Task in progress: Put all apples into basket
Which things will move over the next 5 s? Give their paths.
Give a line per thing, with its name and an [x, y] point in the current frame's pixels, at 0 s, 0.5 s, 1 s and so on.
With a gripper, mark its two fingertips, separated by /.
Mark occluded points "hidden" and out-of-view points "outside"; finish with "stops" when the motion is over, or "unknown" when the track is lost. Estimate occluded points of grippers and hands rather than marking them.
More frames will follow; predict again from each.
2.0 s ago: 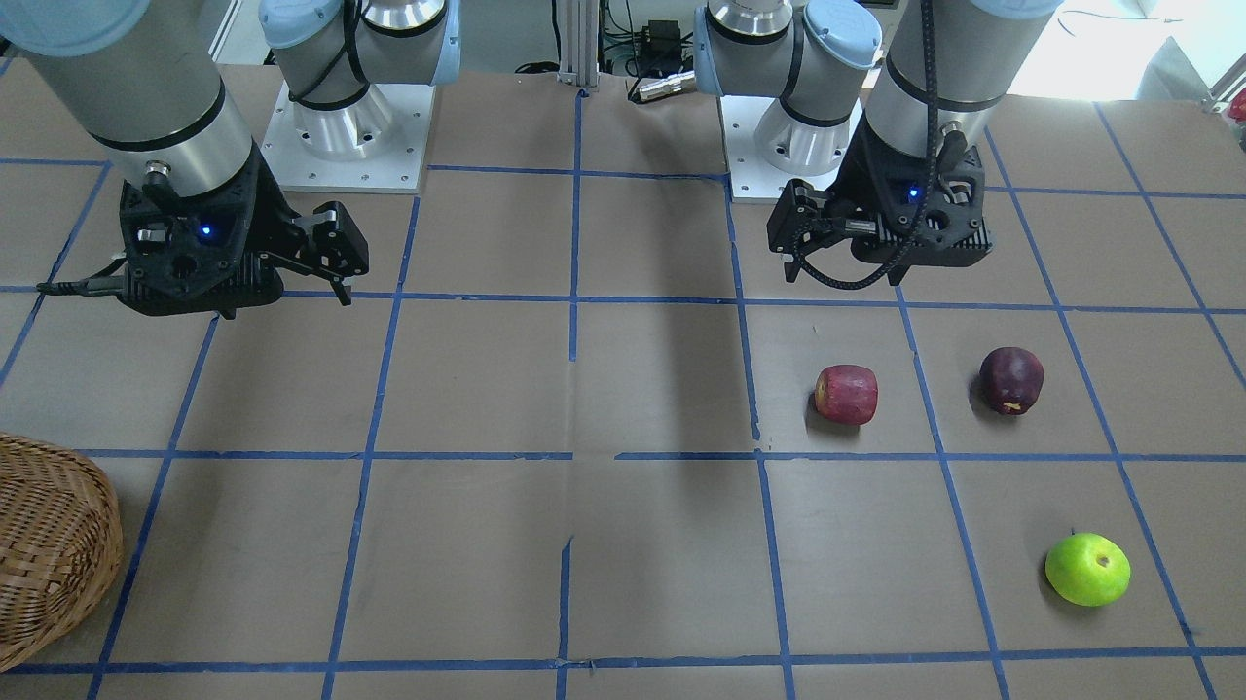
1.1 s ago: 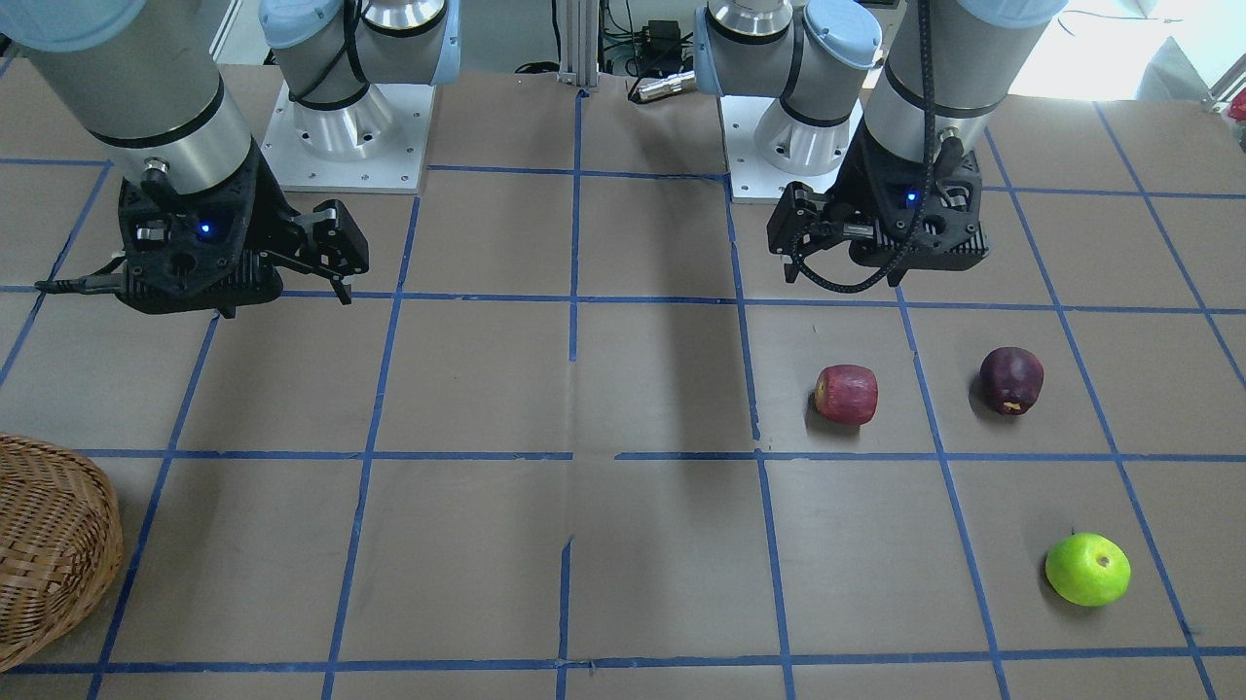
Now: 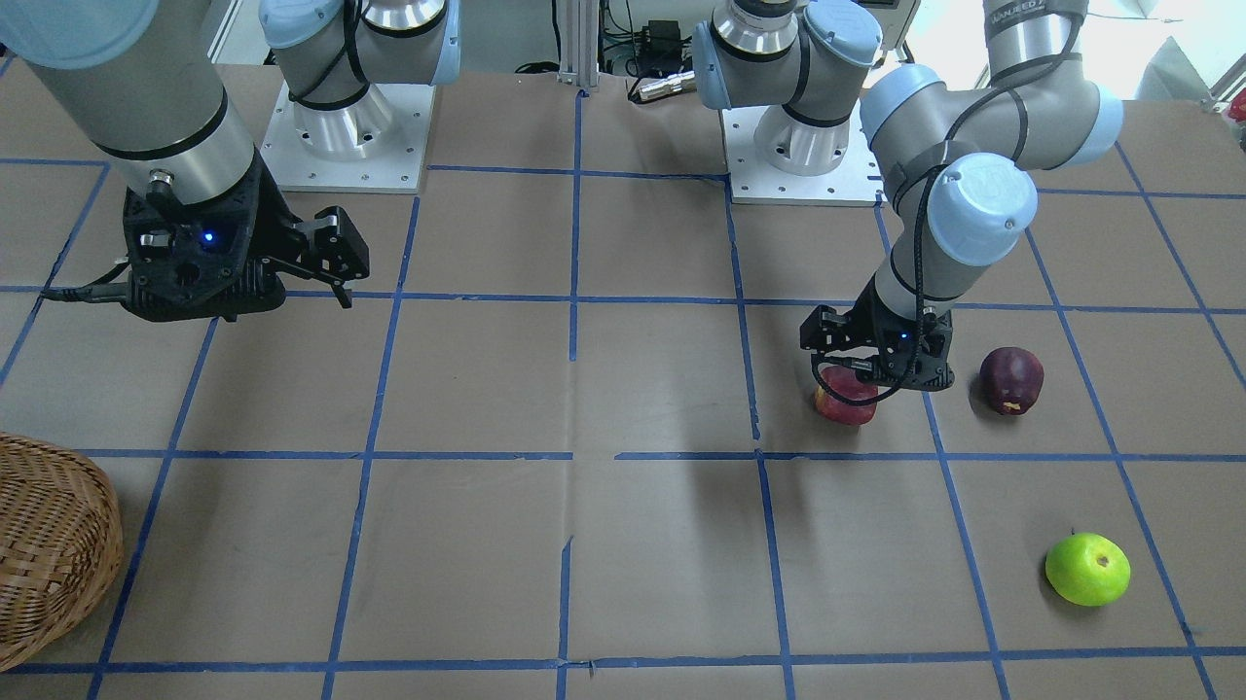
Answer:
red apple: [845, 395] [845, 395] [847, 396] [849, 397] [746, 413] [643, 430] [589, 441] [582, 445] stops
robot's left gripper: [886, 365]/[816, 358] [885, 383]/[819, 378] [875, 404]/[823, 400] [876, 407]/[827, 404] [784, 421]/[737, 431] [635, 425]/[590, 441] [618, 427]/[557, 450] [681, 405]/[618, 432] [876, 374]/[799, 382] [1045, 355]/[969, 348] [1069, 371]/[1001, 361]
robot's right gripper: [346, 305]/[243, 317] [346, 305]/[244, 317] [346, 305]/[244, 317] [345, 305]/[242, 317] [345, 305]/[242, 317] [345, 305]/[242, 317] [344, 306]/[241, 318] [358, 306]/[258, 320] [503, 334]/[418, 364] [599, 398]/[533, 436] [605, 425]/[547, 464]

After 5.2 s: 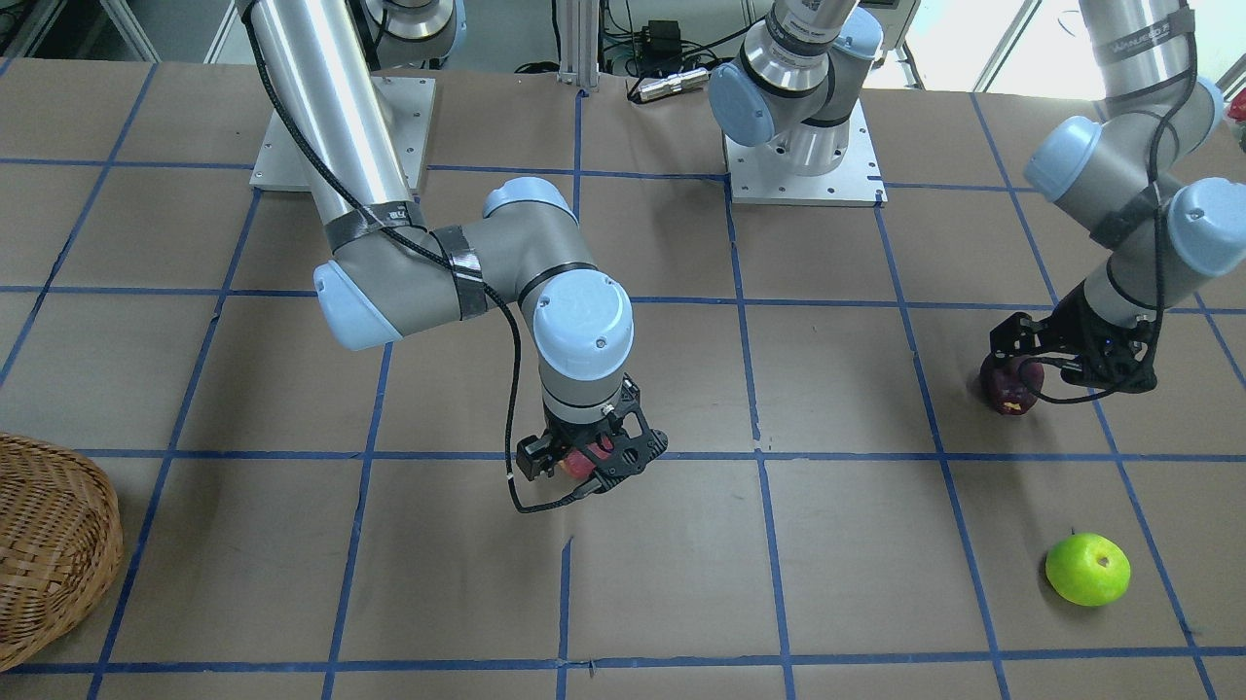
red apple: [582, 451] [574, 464] [443, 485] [191, 511] hidden hidden hidden hidden hidden hidden hidden
dark purple apple: [1010, 381] [1010, 381] [1007, 386] [957, 401] [803, 418] [649, 434] [605, 440] [593, 441] stops
robot's left gripper: [1045, 375]/[980, 364] [1021, 382]/[962, 369] [1033, 388]/[982, 378] [981, 397]/[928, 391] [811, 416]/[759, 427] [646, 424]/[598, 445] [612, 422]/[554, 447] [639, 421]/[579, 449] [797, 425]/[727, 443] [1004, 438]/[927, 443] [1138, 487]/[1060, 481]
robot's right gripper: [608, 432]/[551, 471] [599, 450]/[554, 477] [468, 491]/[409, 512] [165, 518]/[93, 539] outside outside outside [74, 528]/outside [364, 484]/[284, 540] [552, 428]/[497, 486] [618, 408]/[567, 461]

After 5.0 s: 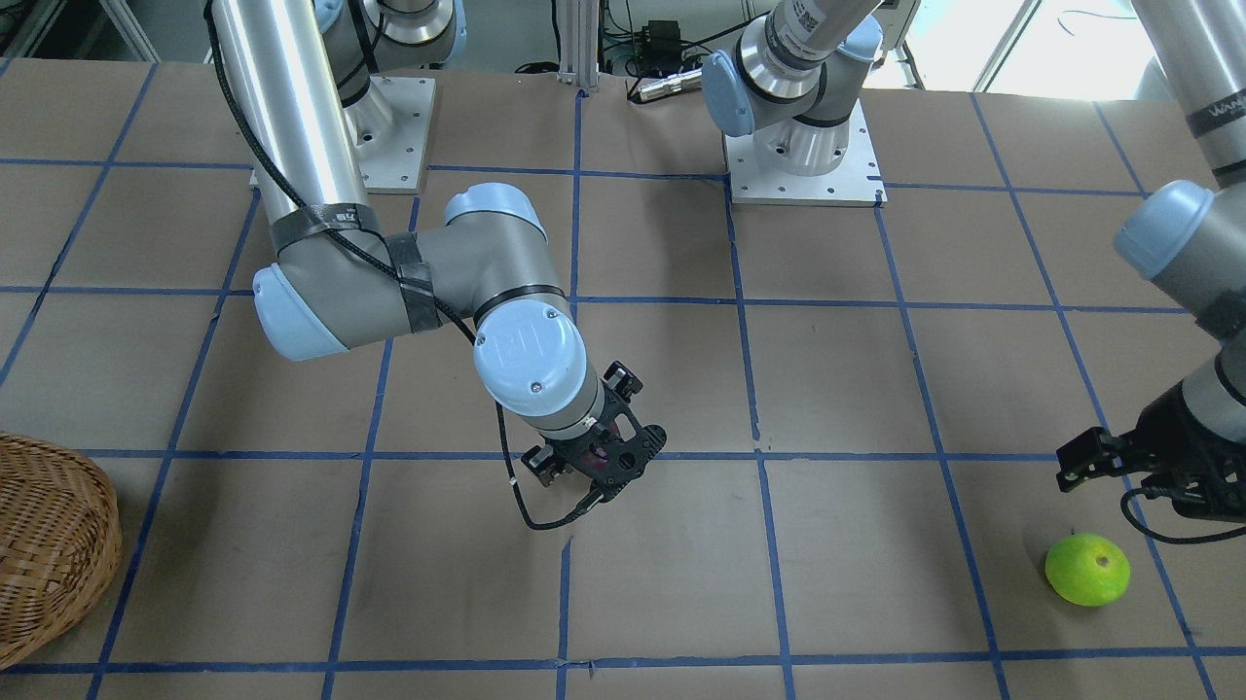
dark purple apple: [590, 441] [595, 447] [432, 465] [252, 484] [105, 500] hidden hidden hidden hidden hidden hidden
green apple: [1088, 570] [1088, 570] [1090, 570] [1092, 570] [1079, 554] [994, 464] [837, 432] [648, 443] [594, 441] [555, 439] [555, 439]
robot's left gripper: [1142, 493]/[1063, 487] [1154, 546]/[1078, 537] [1126, 564]/[1056, 554] [1123, 574]/[1054, 564] [1121, 569]/[1056, 559] [1057, 473]/[991, 473] [855, 412]/[792, 431] [660, 427]/[606, 457] [588, 435]/[536, 464] [608, 401]/[545, 432] [693, 332]/[619, 352]
robot's right gripper: [619, 408]/[569, 460] [624, 418]/[574, 464] [621, 416]/[579, 453] [486, 454]/[426, 484] [106, 488]/[22, 496] outside outside outside [70, 501]/outside [228, 492]/[135, 514] [410, 462]/[326, 479]

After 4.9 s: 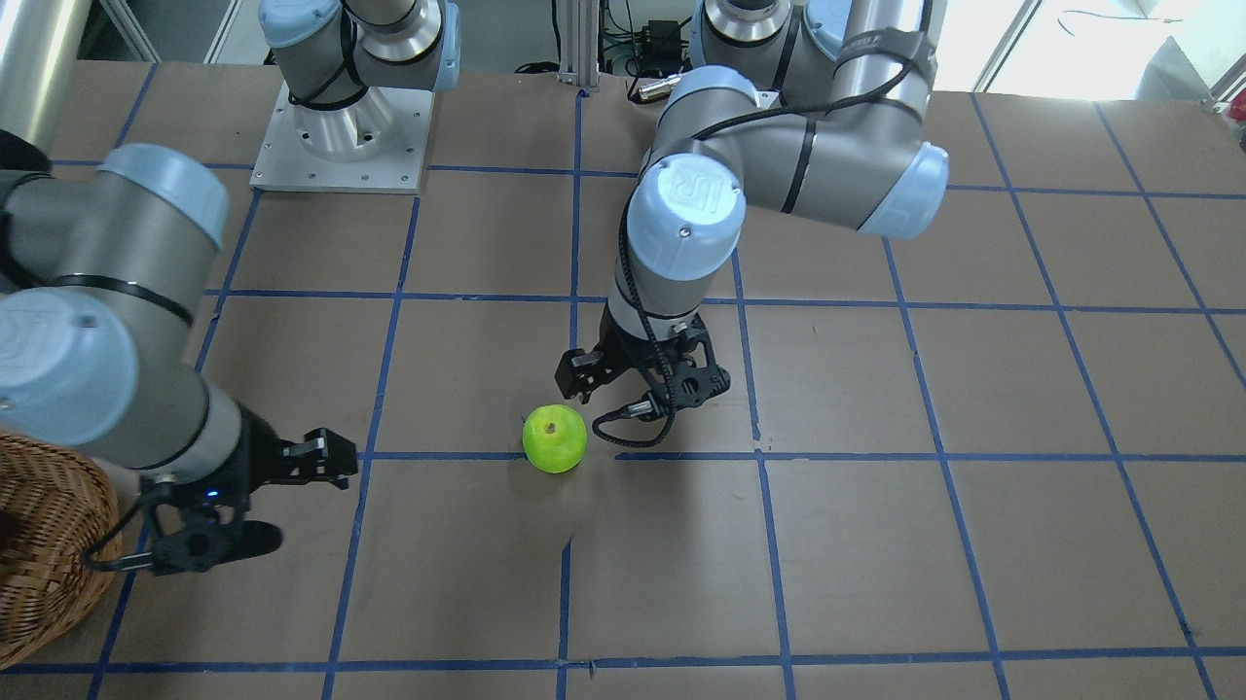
green apple: [555, 439] [555, 439] [555, 439] [556, 439] [558, 438] [552, 440] [532, 447] [513, 454] [342, 482] [84, 520] [20, 527]
robot's left gripper: [675, 349]/[604, 372] [792, 289]/[708, 289] [887, 266]/[797, 262] [885, 268]/[794, 263] [878, 262]/[787, 256] [879, 252]/[789, 247] stops
robot's right gripper: [383, 469]/[297, 488] [545, 433]/[468, 441] [574, 429]/[505, 430] [586, 435]/[519, 436] [594, 427]/[528, 429] [594, 431]/[525, 433] [588, 426]/[521, 428] [574, 439]/[513, 439] [393, 483]/[320, 486] [100, 505]/[14, 529] [50, 517]/outside

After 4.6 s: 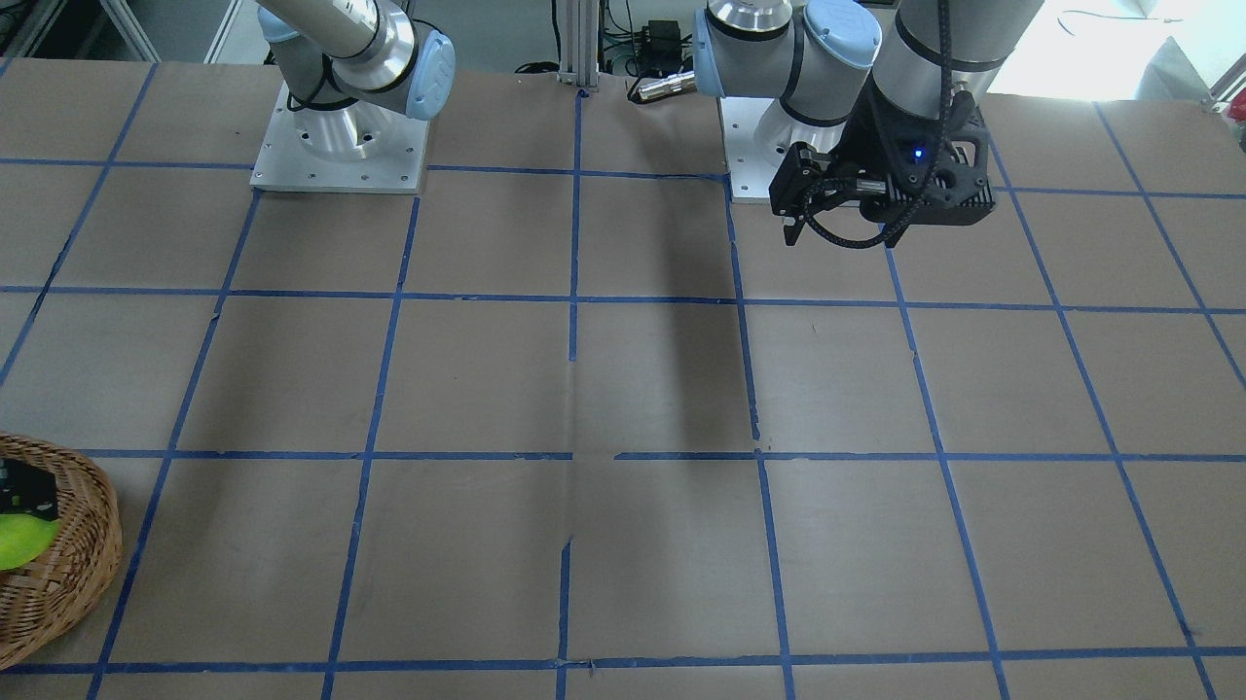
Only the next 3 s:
robot's right gripper: [63, 512]/outside [47, 519]/outside [87, 500]/outside [385, 373]/[284, 394] [403, 295]/[307, 313] [362, 304]/[260, 317] [358, 294]/[253, 307]

